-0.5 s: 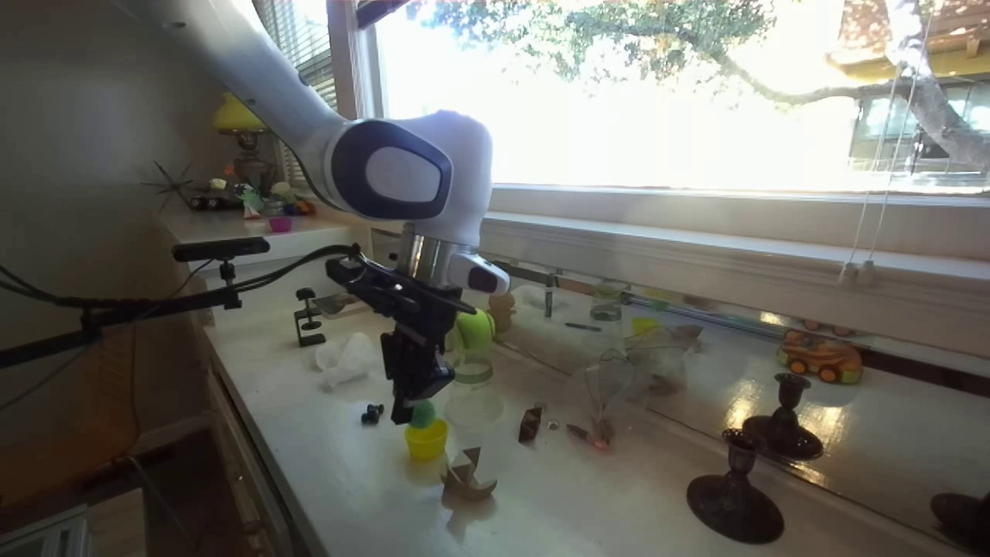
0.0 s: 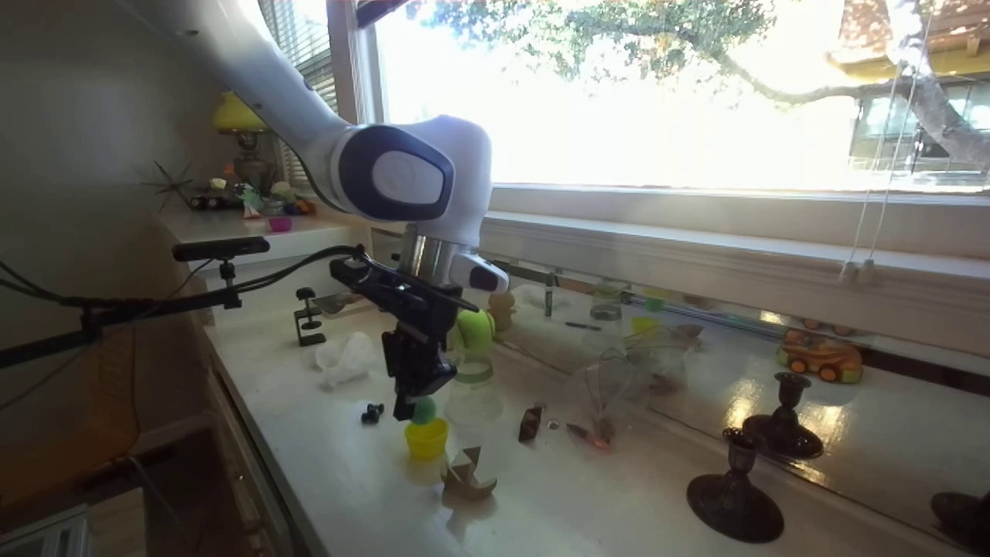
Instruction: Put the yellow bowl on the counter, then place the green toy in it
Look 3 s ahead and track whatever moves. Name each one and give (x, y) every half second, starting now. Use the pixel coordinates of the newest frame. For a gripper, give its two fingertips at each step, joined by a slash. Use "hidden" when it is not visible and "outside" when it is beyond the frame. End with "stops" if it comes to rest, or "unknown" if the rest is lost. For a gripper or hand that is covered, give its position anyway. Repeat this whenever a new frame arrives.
green toy: (424, 410) (423, 423) (422, 436) stops
gripper: (404, 419)/(403, 419) (404, 420)/(404, 420) (414, 420)/(409, 416) (434, 420)/(407, 399) (474, 421)/(437, 387) (439, 482)/(422, 417) (439, 481)/(421, 417)

